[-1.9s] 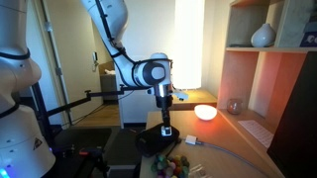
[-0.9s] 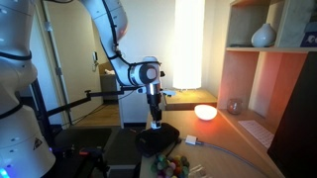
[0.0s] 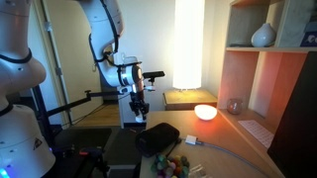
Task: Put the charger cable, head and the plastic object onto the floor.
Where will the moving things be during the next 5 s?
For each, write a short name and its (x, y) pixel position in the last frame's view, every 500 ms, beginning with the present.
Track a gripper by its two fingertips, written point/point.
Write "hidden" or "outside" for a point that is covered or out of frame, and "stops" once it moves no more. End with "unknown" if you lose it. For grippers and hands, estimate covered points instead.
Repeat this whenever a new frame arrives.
white charger head: (140, 119) (140, 118) (141, 131) (124, 146) (115, 147) (117, 137) stops
gripper: (139, 118)/(145, 119) (138, 115)/(145, 116) (137, 114)/(146, 115) (137, 112)/(148, 114) (151, 106)/(162, 109) (169, 104)/(177, 107) (188, 107)/(196, 111) (192, 110)/(198, 115) (192, 110)/(199, 115) (198, 109)/(204, 115) (208, 108)/(214, 115)

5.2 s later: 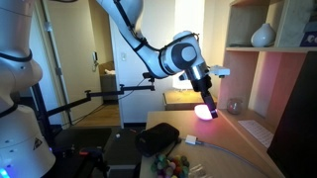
gripper: (210, 108)/(215, 117) (212, 115)/(216, 125) (212, 124)/(213, 133) (212, 137)/(212, 144) (209, 139)/(208, 149) (208, 147)/(207, 158) (207, 155)/(206, 166) (208, 164)/(210, 176) (215, 157)/(224, 171) (214, 154)/(223, 167) (210, 157)/(216, 171)

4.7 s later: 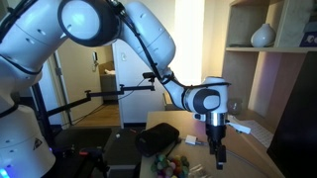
gripper: (212, 155)/(219, 168) (209, 159)/(214, 173) (205, 164)/outside (201, 159)/(207, 172) (200, 159)/(207, 172) (201, 165)/outside (205, 174)/outside outside outside outside outside

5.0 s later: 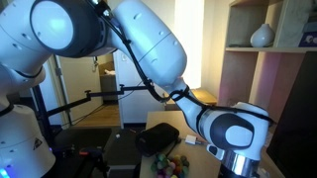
gripper: outside outside (212, 157)/(212, 157) (210, 168)/(210, 169) (209, 172)/(209, 172) (206, 171)/(206, 172) outside outside outside outside outside

